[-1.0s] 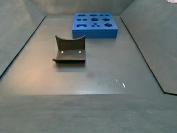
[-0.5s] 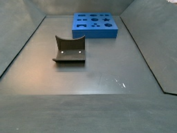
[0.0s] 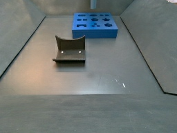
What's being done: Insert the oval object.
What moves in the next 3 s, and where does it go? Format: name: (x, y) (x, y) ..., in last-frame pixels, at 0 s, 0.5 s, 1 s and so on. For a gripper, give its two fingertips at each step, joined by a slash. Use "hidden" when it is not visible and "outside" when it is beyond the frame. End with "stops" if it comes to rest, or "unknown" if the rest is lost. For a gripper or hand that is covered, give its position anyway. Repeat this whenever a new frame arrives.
light blue oval peg: (93, 1) (94, 2) (94, 3) (92, 5) (93, 8) (95, 12) (95, 15)
robot gripper: outside outside (95, 1)/(94, 0) (92, 4)/(93, 3) (93, 6)/(94, 5) (95, 11)/(96, 10) (95, 14)/(95, 13)

